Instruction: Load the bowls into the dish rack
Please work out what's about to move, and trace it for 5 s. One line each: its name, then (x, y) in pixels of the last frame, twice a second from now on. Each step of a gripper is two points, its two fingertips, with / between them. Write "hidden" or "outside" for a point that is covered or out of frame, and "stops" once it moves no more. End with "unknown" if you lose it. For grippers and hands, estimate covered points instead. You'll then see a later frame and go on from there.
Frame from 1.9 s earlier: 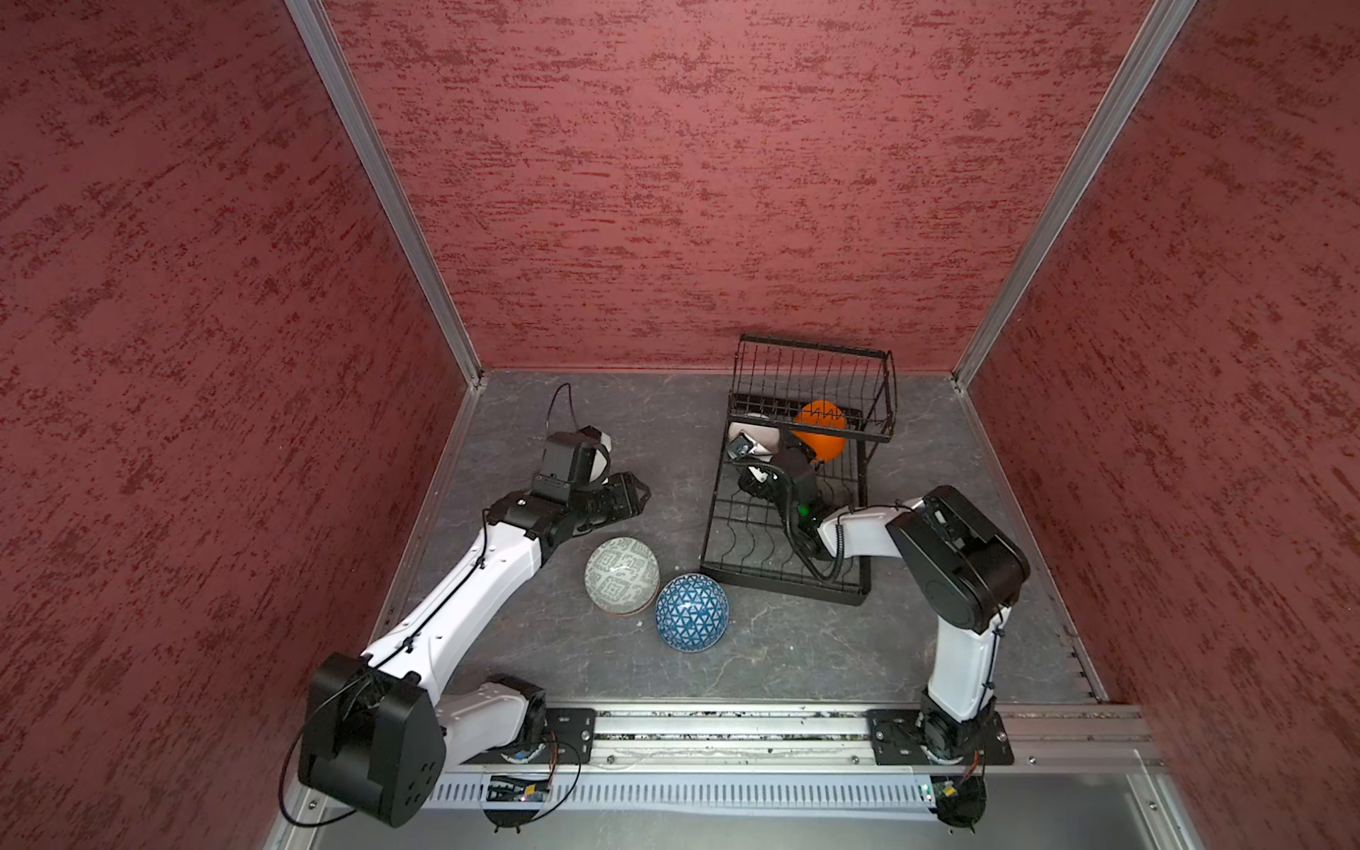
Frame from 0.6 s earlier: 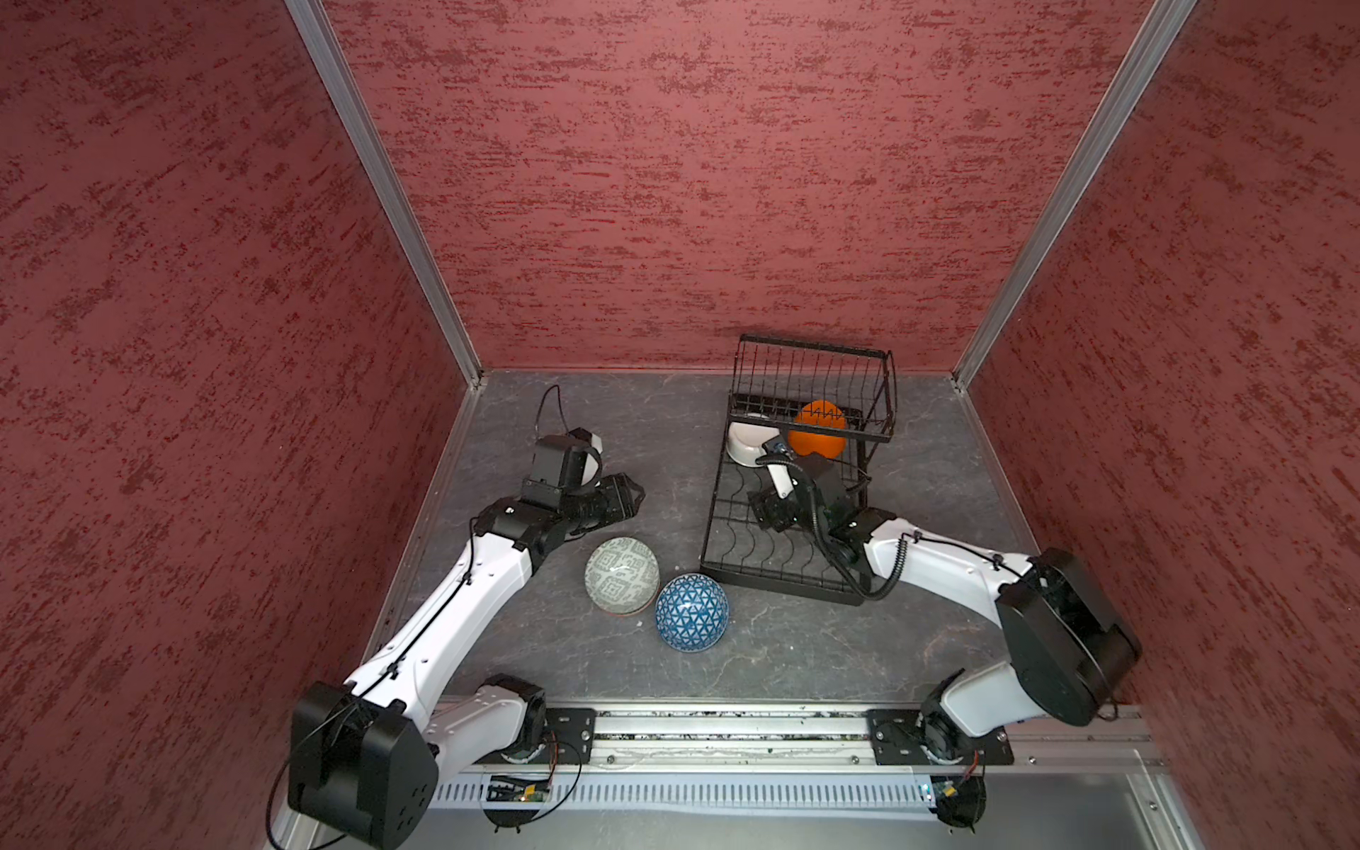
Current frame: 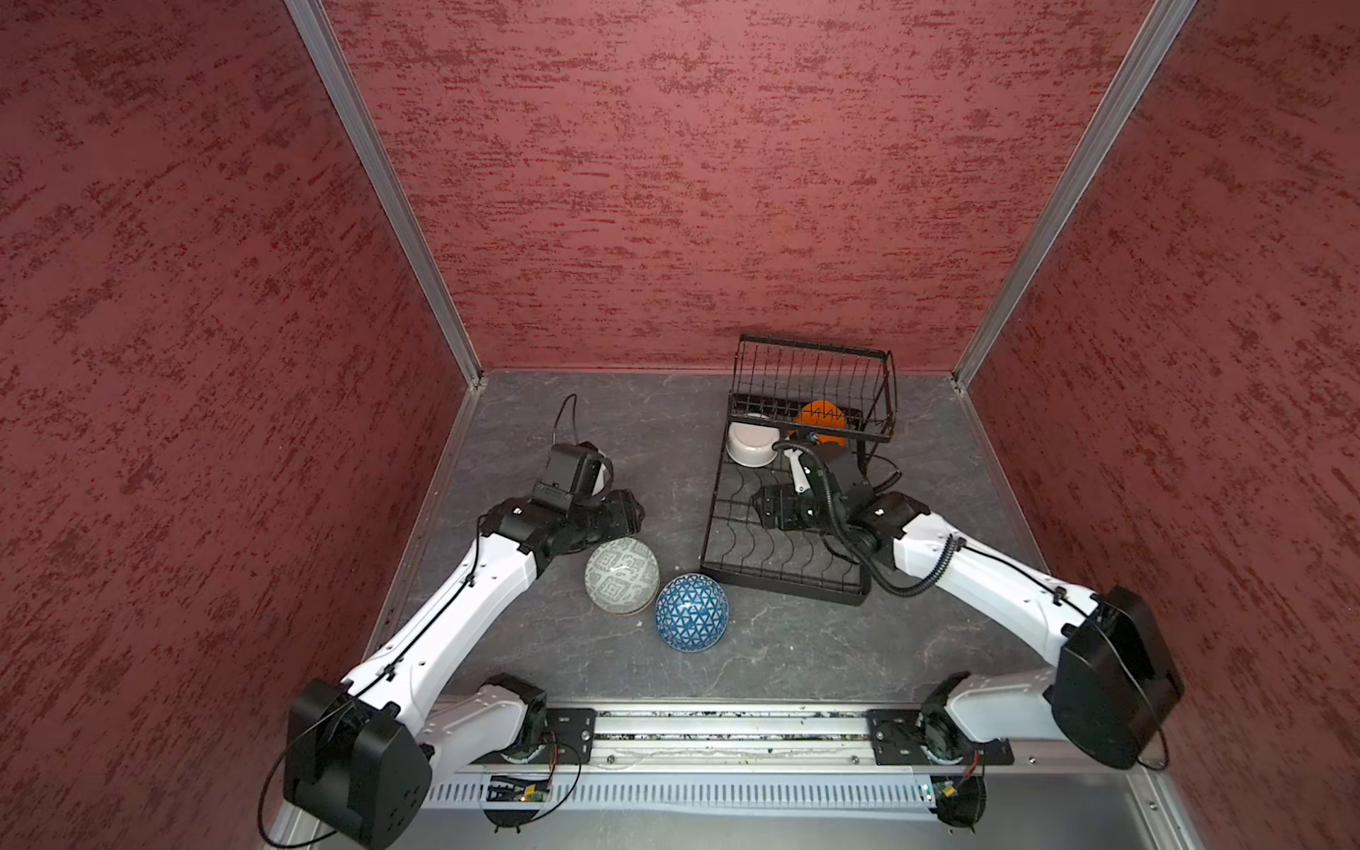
grey-green patterned bowl: (623, 574) (623, 574) (623, 574) (623, 574) (623, 574) (625, 572) (627, 569) (630, 567) (631, 565) (635, 560) (644, 550)
robot's left gripper: (613, 522)/(643, 513) (598, 536)/(628, 529) (592, 554)/(620, 549) (587, 562)/(613, 558) (586, 571)/(606, 567) (588, 568)/(602, 566) (590, 570)/(596, 569) (595, 564)/(596, 564) (595, 561)/(597, 561) (598, 556)/(599, 556) (608, 544)/(609, 544)
robot's right gripper: (754, 500)/(797, 495) (757, 507)/(800, 505) (756, 508)/(798, 505) (753, 511)/(795, 507) (751, 512)/(793, 509) (750, 513)/(792, 509) (749, 513)/(791, 510) (747, 514)/(788, 511) (746, 515)/(786, 511) (744, 516)/(782, 513) (741, 519)/(776, 516)

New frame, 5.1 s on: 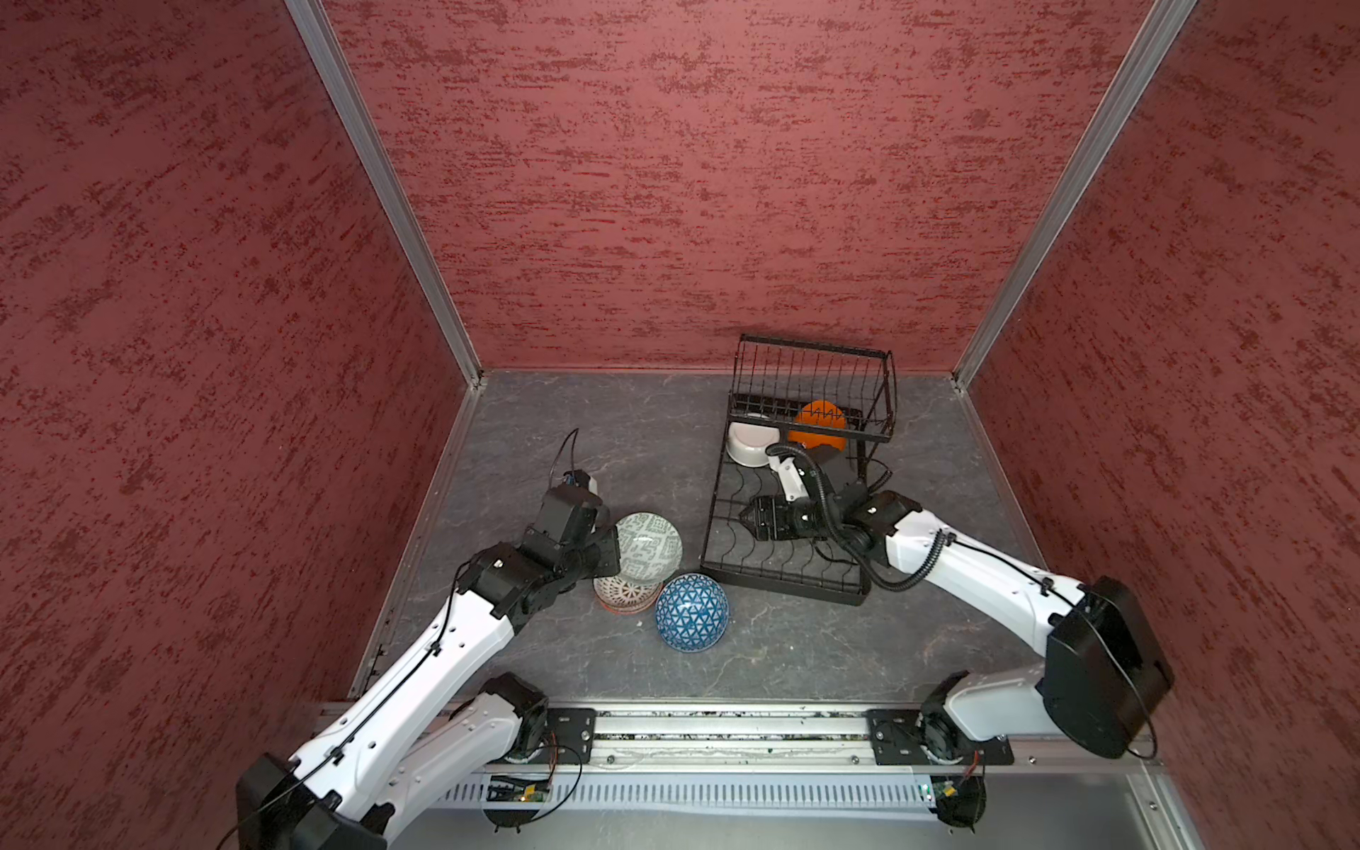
grey-green patterned bowl: (646, 548) (673, 539) (697, 527) (710, 523) (716, 523) (722, 521) (729, 519) (763, 518) (801, 513) (817, 503) (824, 491)
robot's left gripper: (610, 543)/(611, 543) (635, 530)/(636, 530) (664, 515)/(665, 515) (673, 510)/(674, 510) (680, 508)/(681, 508) (682, 510)/(683, 510) (680, 497)/(713, 502) (673, 492)/(719, 498) (681, 496)/(727, 502) (689, 497)/(734, 504) (663, 493)/(709, 495)
robot's right gripper: (739, 519)/(773, 516) (732, 516)/(762, 513) (732, 517)/(755, 515) (732, 523)/(746, 522) (732, 523)/(738, 522) (736, 522)/(738, 522) (746, 519)/(748, 519) (793, 514)/(795, 514) (843, 506)/(845, 506) (858, 495)/(860, 495) (857, 490)/(859, 489)

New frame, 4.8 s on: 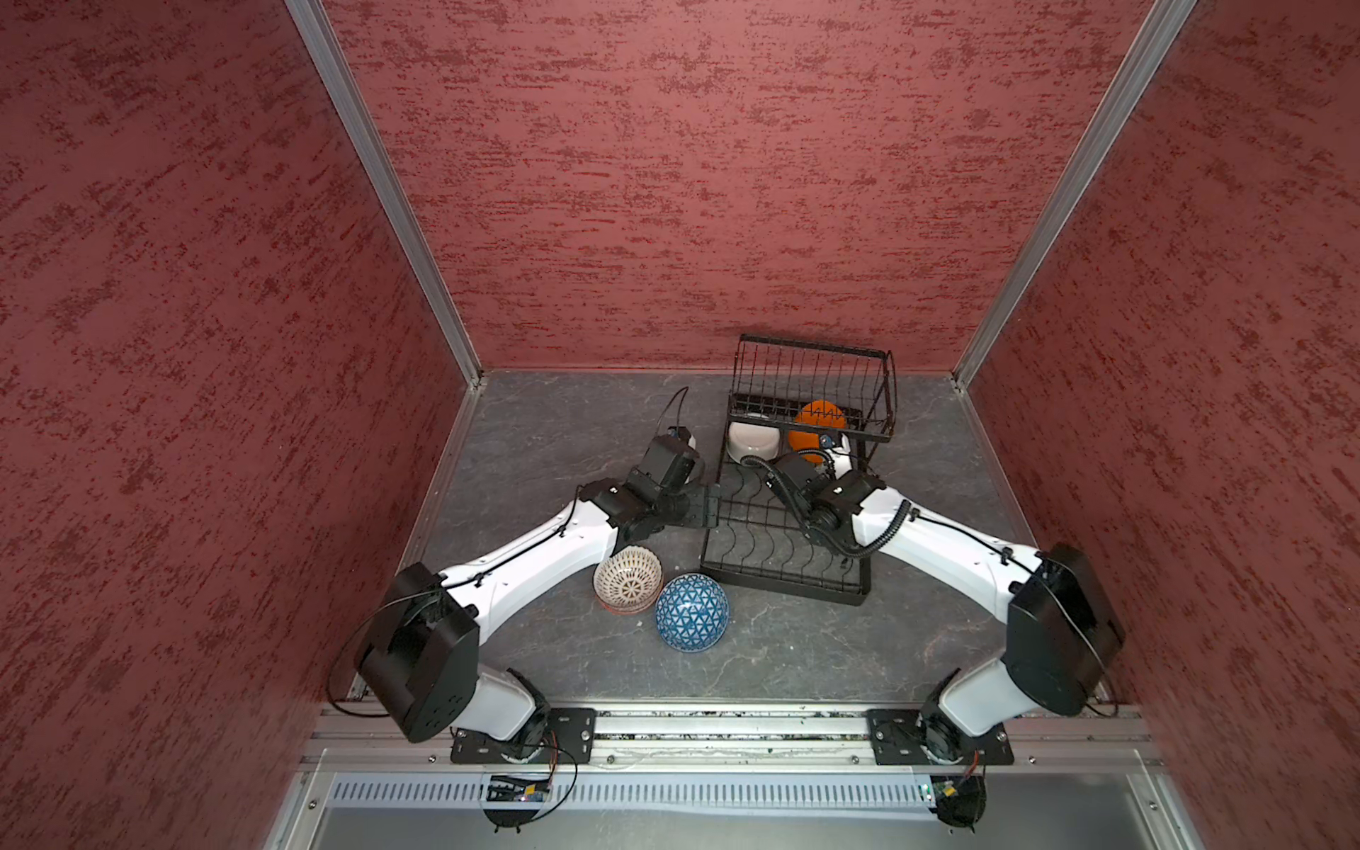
robot's left gripper: (674, 497)/(719, 501) (652, 491)/(698, 492) (643, 493)/(689, 493) (639, 493)/(685, 492) (635, 493)/(681, 492) (634, 493)/(680, 492) (635, 494)/(681, 493) (632, 495)/(678, 494) (626, 500)/(671, 499) stops
robot's right gripper: (858, 491)/(860, 490) (854, 484)/(856, 483) (850, 484)/(851, 484) (852, 481)/(854, 480) (848, 478)/(850, 478) (855, 482)/(857, 482) (858, 482)/(859, 482) (851, 478)/(852, 478) (846, 474)/(847, 474) (837, 472)/(838, 472) (822, 474)/(834, 472)

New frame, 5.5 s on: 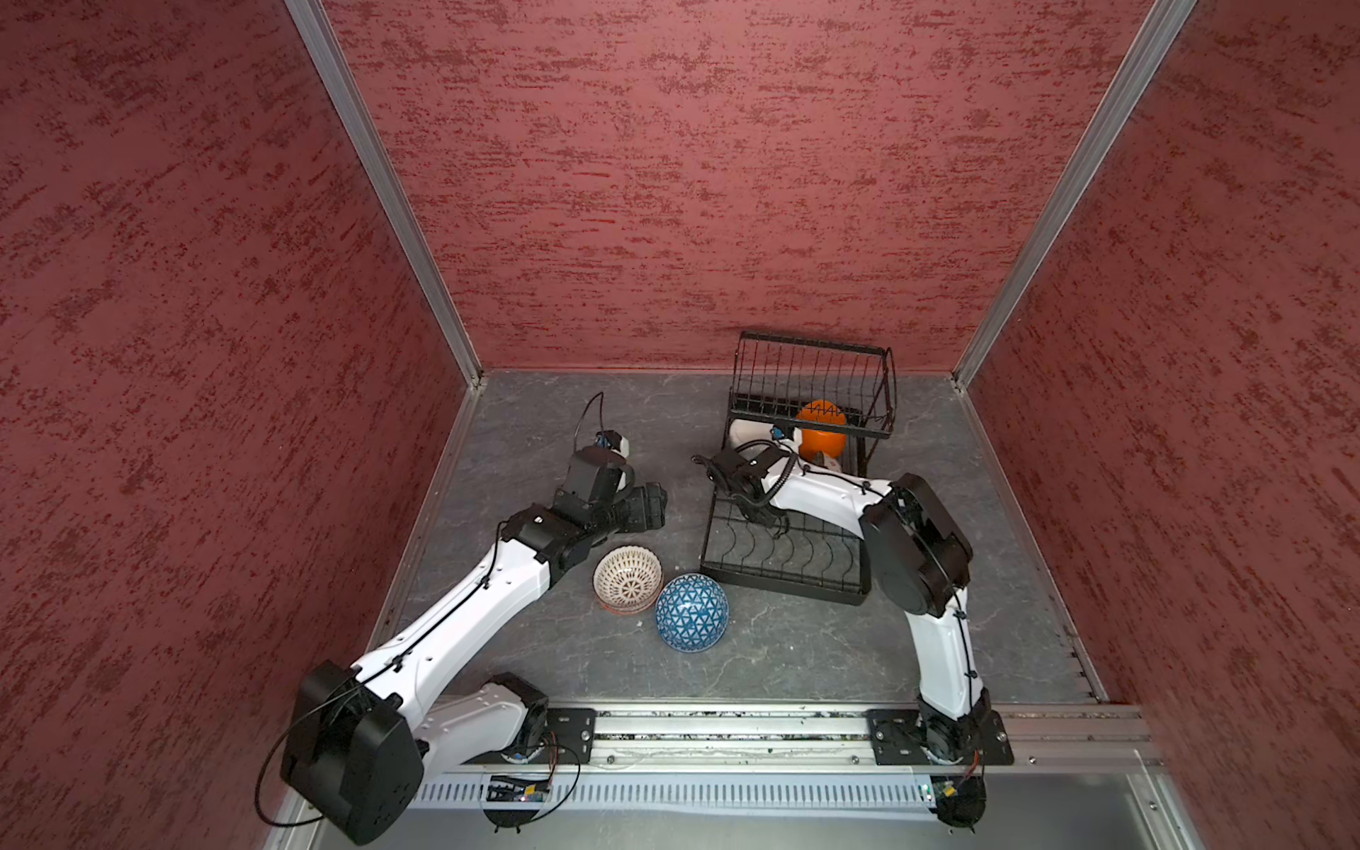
robot's left gripper: (619, 499)/(665, 496) (617, 502)/(663, 499) (617, 505)/(663, 502) (618, 505)/(664, 503) (619, 506)/(665, 504) (627, 504)/(673, 504) (650, 503)/(696, 505) stops
robot's right gripper: (803, 480)/(837, 477) (787, 479)/(834, 476) (778, 488)/(828, 482) (776, 493)/(827, 487) (783, 479)/(837, 477) (800, 507)/(850, 506) (857, 511)/(885, 518) (873, 529)/(890, 535) (867, 534)/(879, 539) (869, 533)/(870, 534) (878, 519)/(879, 519)

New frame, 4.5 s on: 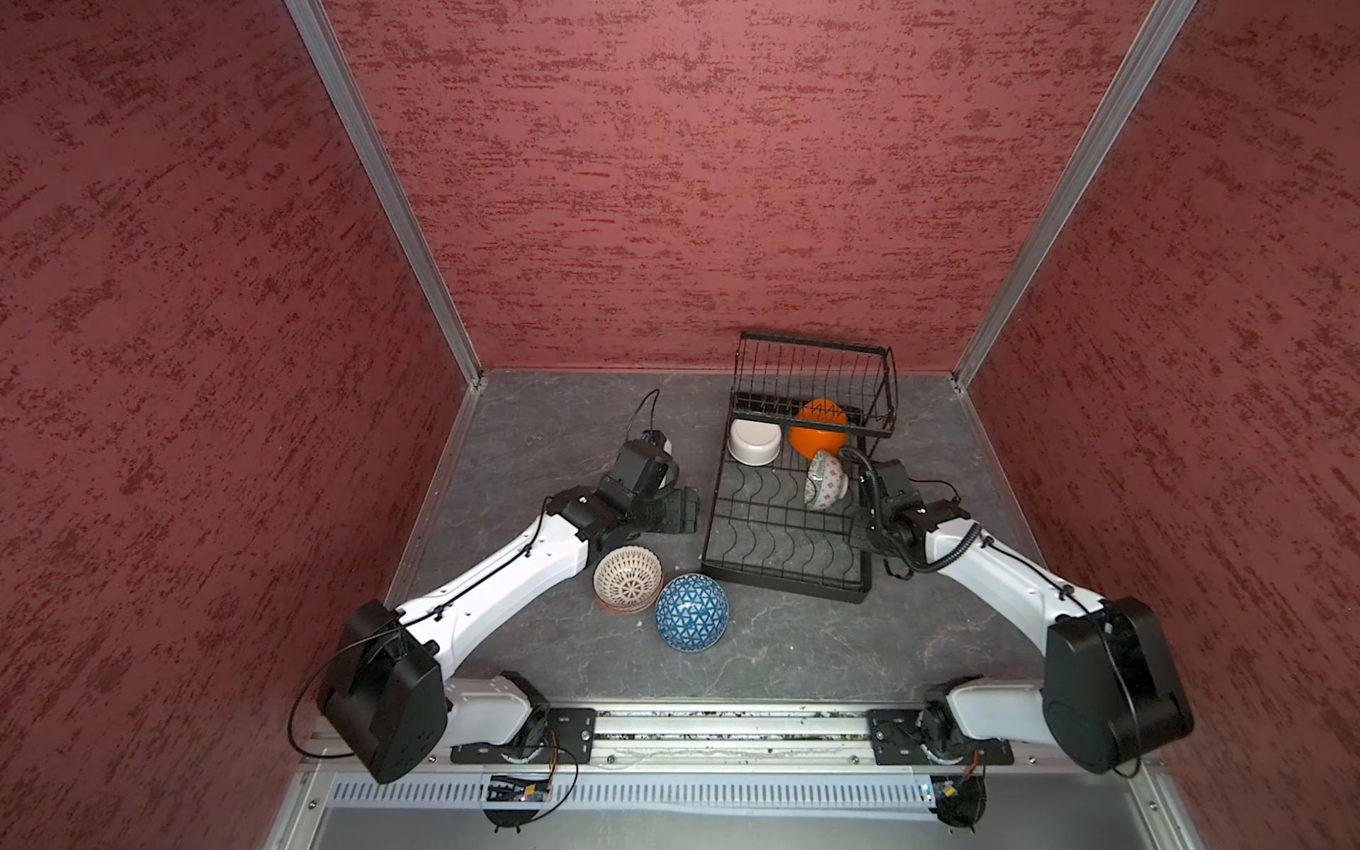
black wire dish rack: (799, 465) (803, 460) (808, 455) (810, 453) (810, 453) (807, 449) (799, 442) (791, 434) stops
plain white bowl: (754, 442) (759, 436) (763, 430) (765, 427) (765, 427) (764, 424) (755, 420) (745, 416) stops
plain orange bowl: (818, 429) (823, 425) (827, 420) (829, 419) (829, 419) (827, 416) (815, 409) (804, 402) stops
grey-green patterned bowl: (824, 478) (829, 473) (833, 467) (835, 465) (835, 465) (832, 462) (824, 456) (815, 449) stops
robot's left gripper: (652, 502)/(698, 505) (651, 501)/(697, 505) (673, 496)/(717, 501) (703, 493)/(732, 498) (713, 499)/(726, 502) (719, 500)/(720, 500) (713, 495)/(714, 495) (708, 495)/(709, 495) (699, 505)/(709, 507) (681, 506)/(709, 510) (676, 484)/(706, 487)
robot's right gripper: (869, 533)/(870, 534) (878, 519)/(879, 519) (879, 517)/(880, 518) (878, 517)/(879, 517) (878, 517)/(879, 517) (876, 515)/(877, 515) (867, 498)/(868, 498) (861, 489)/(862, 489) (858, 485)/(870, 487) (860, 469)/(883, 474) (867, 457)/(892, 463)

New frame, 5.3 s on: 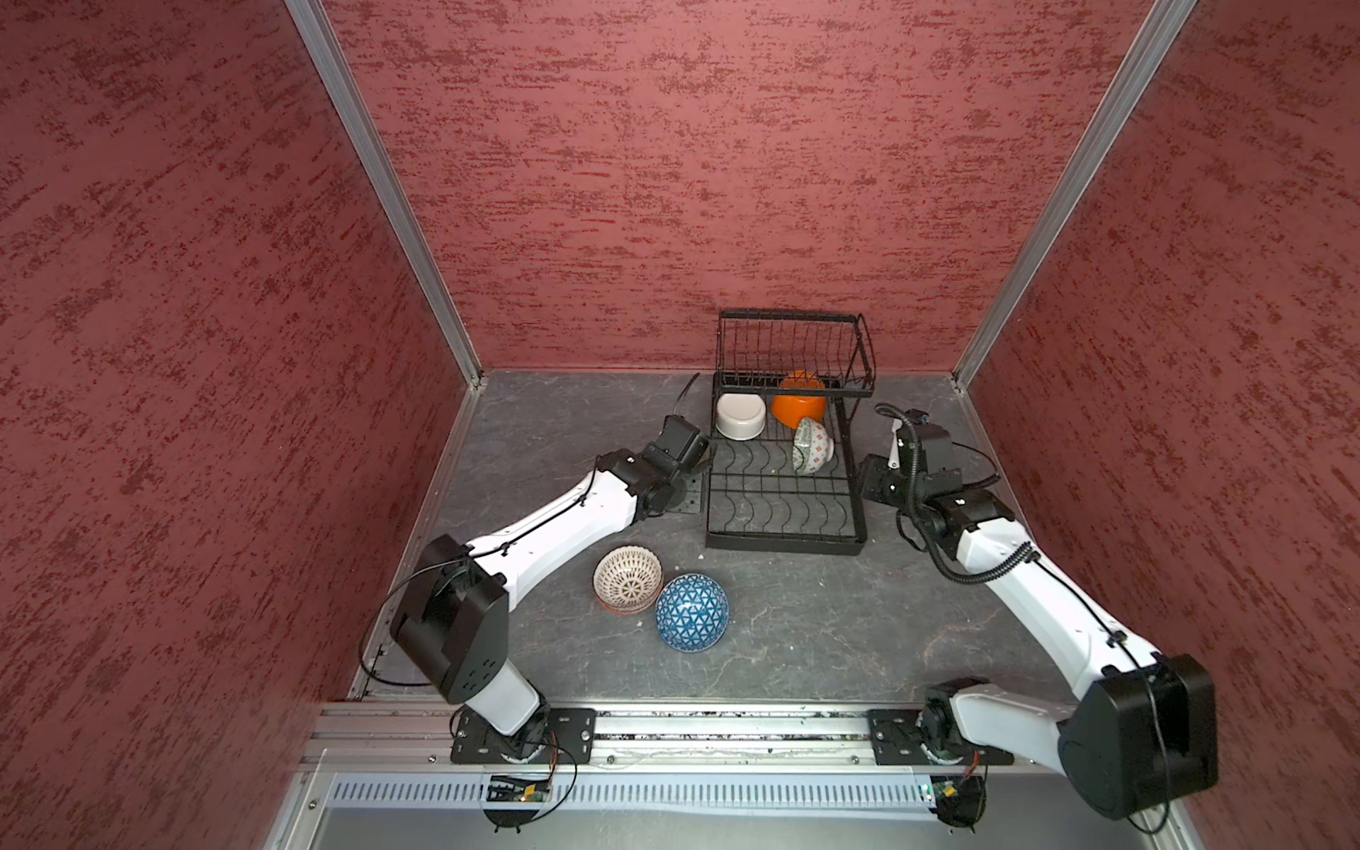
white bowl with brown pattern: (627, 578) (627, 578) (627, 578) (627, 578) (627, 578) (637, 579) (644, 582) (643, 581) (643, 570) (655, 551) (676, 538)
robot's left gripper: (665, 490)/(696, 492) (615, 526)/(648, 521) (590, 577)/(621, 568) (591, 607)/(617, 599) (602, 606)/(616, 602) (607, 599)/(612, 597) (612, 593)/(613, 593) (610, 588)/(611, 587) (608, 579)/(609, 578) (619, 557)/(620, 557) (651, 536)/(652, 536)
robot's right gripper: (856, 468)/(881, 474) (800, 492)/(825, 494) (772, 504)/(797, 503) (767, 502)/(792, 500) stops

